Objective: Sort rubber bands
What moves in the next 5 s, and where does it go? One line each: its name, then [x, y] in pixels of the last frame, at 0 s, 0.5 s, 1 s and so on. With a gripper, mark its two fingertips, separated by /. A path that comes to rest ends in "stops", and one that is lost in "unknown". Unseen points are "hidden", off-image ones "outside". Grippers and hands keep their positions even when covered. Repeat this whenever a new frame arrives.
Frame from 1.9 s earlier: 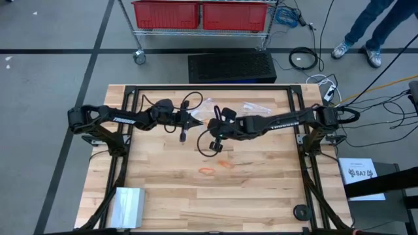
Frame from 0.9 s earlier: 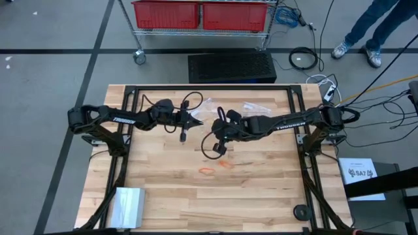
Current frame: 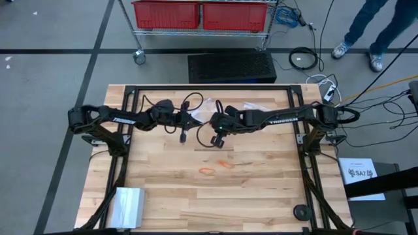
orange rubber band: [226, 164] [226, 164] hidden hidden hidden [214, 121] hidden hidden hidden [213, 128] [213, 129]
robot's right gripper: [215, 127]/[215, 127] [212, 127]/[214, 124] [220, 162]/[223, 154] [223, 168]/[227, 160] [225, 165]/[225, 165] [218, 146]/[218, 146] [217, 127]/[217, 127] [213, 126]/[213, 125] [210, 131]/[213, 124] [204, 174]/[206, 165] [202, 173]/[206, 165]

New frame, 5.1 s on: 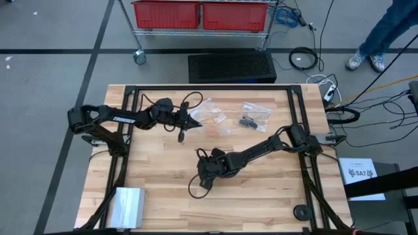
robot's right gripper: [202, 173]/[206, 165] [204, 170]/[204, 170] [212, 135]/[212, 135] [214, 133]/[214, 133] [213, 130]/[213, 130] [213, 131]/[213, 131] [214, 127]/[214, 127] [214, 125]/[214, 125] [211, 130]/[211, 130] [210, 132]/[210, 132] [210, 134]/[210, 134]

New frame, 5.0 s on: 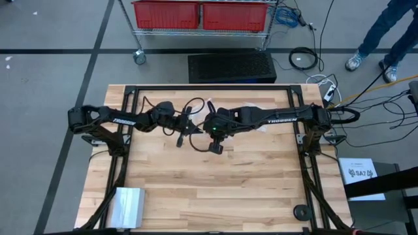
clear zip bag for orange bands: hidden hidden hidden hidden [213, 136] [211, 140] [207, 147] [206, 148] [206, 147] [208, 146] [209, 148]
robot's left gripper: [203, 132]/[203, 132] [203, 132]/[203, 132] [203, 132]/[203, 132] [203, 133]/[203, 133] [203, 135]/[203, 135] [203, 134]/[203, 135] [204, 133]/[203, 136] [200, 135]/[199, 138] [192, 139]/[192, 140] stops
robot's right gripper: [210, 134]/[210, 134] [210, 137]/[210, 137] [211, 136]/[211, 136] [216, 135]/[216, 135] [217, 133]/[217, 133] [210, 134]/[211, 132] [208, 138]/[210, 130] [214, 162]/[214, 162] [214, 171]/[214, 171] [233, 151]/[233, 151] [226, 157]/[226, 157]

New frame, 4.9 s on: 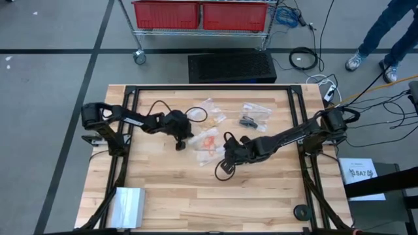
orange rubber band: [208, 142] [214, 149] [213, 148] [208, 144] [206, 144] [205, 144] hidden hidden [215, 143] [218, 146] [222, 150]
orange rubber band: [209, 140] [212, 147] [212, 146] [206, 142] [204, 143] [203, 144] hidden hidden [214, 142] [216, 145] [220, 149]
orange rubber band: [210, 146] [216, 151] [215, 151] [211, 145] [209, 145] [208, 146] hidden hidden [217, 144] [220, 147] [224, 151]
clear zip bag for orange bands: [208, 146] [214, 152] [213, 151] [210, 148] [210, 148] [212, 145] [216, 133] [217, 137] [217, 140] [220, 143] [222, 146]
robot's left gripper: [192, 136]/[192, 137] [197, 160]/[197, 160] [200, 142]/[200, 142] [199, 127]/[199, 127] [199, 125]/[199, 127] [199, 123]/[199, 125] [204, 127]/[203, 130] [209, 127]/[208, 132] [210, 129]/[210, 130] stops
robot's right gripper: [227, 155]/[227, 155] [232, 163]/[232, 163] [226, 155]/[232, 153] [227, 145]/[227, 145] [223, 139]/[227, 138] [221, 137]/[222, 136] [219, 132]/[219, 132] [219, 132]/[219, 132] [217, 134]/[217, 134] [212, 132]/[214, 127] [213, 131]/[214, 129]

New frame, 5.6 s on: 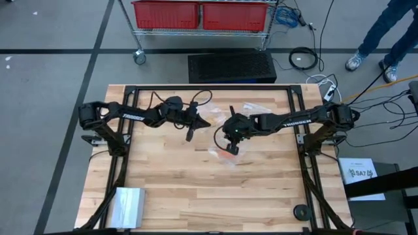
orange rubber band: [226, 155] [221, 153] [219, 152] [219, 151] [221, 149] [223, 148] [223, 146] [222, 152] [223, 156] [225, 159] [226, 159]
orange rubber band: [229, 156] [223, 155] [222, 153] [222, 153] [224, 150] [226, 148] [227, 146] [225, 152] [225, 156] stops
clear zip bag for orange bands: [225, 149] [221, 148] [220, 148] [220, 147] [219, 144] [219, 141] [219, 140] [220, 145] [222, 149] [224, 152] [225, 152]
zip bag of yellow bands: [207, 115] [207, 115] [207, 115] [207, 115] [207, 115] [207, 115] [207, 115] [207, 115] [203, 119] [196, 126] [190, 132]
robot's left gripper: [210, 127]/[210, 127] [211, 134]/[210, 139] [216, 134]/[215, 140] [216, 137]/[216, 138] [216, 132]/[216, 132] [215, 129]/[215, 129] [212, 133]/[212, 134] [207, 117]/[208, 123] [202, 129]/[202, 131] [184, 138]/[184, 139] [194, 137]/[194, 137]
robot's right gripper: [224, 137]/[224, 136] [220, 137]/[220, 137] [219, 136]/[219, 136] [219, 136]/[219, 136] [228, 139]/[228, 139] [242, 145]/[242, 145] [242, 144]/[243, 141] [224, 148]/[224, 148] [237, 157]/[237, 157] [235, 149]/[235, 149] [228, 152]/[228, 152]

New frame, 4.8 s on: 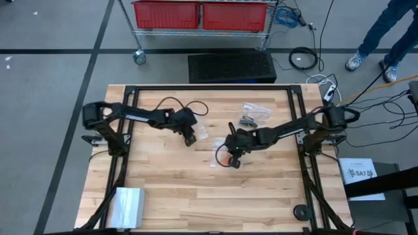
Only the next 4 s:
orange rubber band: [227, 160] [225, 157] [223, 153] stops
orange rubber band: [225, 161] [223, 158] [221, 155] stops
orange rubber band: [228, 159] [227, 156] [226, 152] stops
clear zip bag for orange bands: [226, 153] [224, 150] [222, 146] stops
zip bag of yellow bands: [192, 130] [187, 134] [182, 138] [180, 141] stops
zip bag of black bands: [254, 117] [254, 117] [254, 117] [255, 123] [258, 137] [259, 143] stops
robot's left gripper: [192, 131]/[193, 132] [187, 145]/[187, 145] [185, 145]/[185, 146] [191, 144]/[191, 145] [192, 143]/[192, 143] [193, 141]/[193, 141] [191, 129]/[191, 129] [171, 120]/[171, 120] [163, 120]/[163, 120]
robot's right gripper: [228, 152]/[228, 152] [226, 147]/[226, 147] [226, 132]/[226, 132] [249, 122]/[249, 122] [255, 143]/[255, 143] [255, 151]/[255, 151] [252, 140]/[253, 140] [258, 132]/[258, 132] [262, 125]/[262, 125]

